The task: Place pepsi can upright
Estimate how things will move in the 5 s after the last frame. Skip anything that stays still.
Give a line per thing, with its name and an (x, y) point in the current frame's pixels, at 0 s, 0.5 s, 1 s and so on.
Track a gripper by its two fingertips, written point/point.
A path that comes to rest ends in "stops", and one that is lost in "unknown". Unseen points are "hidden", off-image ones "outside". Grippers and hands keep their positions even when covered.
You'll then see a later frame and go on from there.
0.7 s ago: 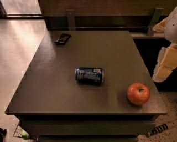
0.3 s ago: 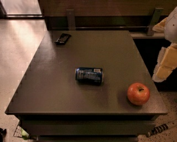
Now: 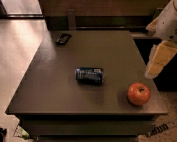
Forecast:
blue pepsi can: (90, 76) (90, 76) (90, 76) (90, 76) (90, 76) (90, 76) (90, 76) (88, 75) (88, 76) (88, 77) (86, 71)
robot gripper: (149, 77)/(147, 29) (124, 73)/(124, 31) (106, 78)/(106, 39) (95, 85)/(95, 48) (90, 88)/(91, 53) (88, 90)/(89, 56) (90, 88)/(92, 62) (90, 84)/(92, 68) (90, 83)/(92, 70) (90, 83)/(92, 71) (89, 78)/(90, 65)

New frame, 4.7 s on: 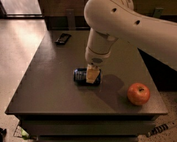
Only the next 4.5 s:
blue pepsi can: (88, 77) (86, 68) (84, 60) (81, 55) (76, 57) (71, 59) (70, 61) (71, 63) (74, 64) (74, 64)
robot gripper: (90, 83)/(92, 71) (88, 75)/(89, 62) (86, 66)/(86, 54) (83, 62)/(83, 49) (78, 65)/(79, 51) (73, 68)/(75, 54) (71, 70)/(74, 56) (71, 71)/(74, 58) (73, 72)/(76, 61) (73, 73)/(76, 62)

